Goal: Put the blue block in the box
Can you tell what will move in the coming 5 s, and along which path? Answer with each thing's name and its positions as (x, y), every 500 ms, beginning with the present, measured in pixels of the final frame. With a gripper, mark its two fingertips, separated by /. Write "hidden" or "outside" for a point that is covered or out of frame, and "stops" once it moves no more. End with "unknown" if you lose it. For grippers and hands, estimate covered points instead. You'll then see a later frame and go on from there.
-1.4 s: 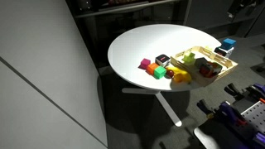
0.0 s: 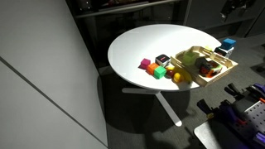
blue block: (228, 44) (228, 44) (228, 44) (228, 44) (228, 44) (228, 44) (228, 44) (226, 45) (219, 51) (213, 57) (210, 58)
robot gripper: (223, 22)/(240, 16) (224, 24)/(240, 19) (225, 26)/(239, 22) (227, 29)/(240, 26) (227, 36)/(239, 33) (226, 41)/(238, 38) (225, 44)/(234, 43) (224, 44)/(230, 44) (221, 43)/(229, 41) (218, 42)/(228, 39) (220, 40)/(232, 37)

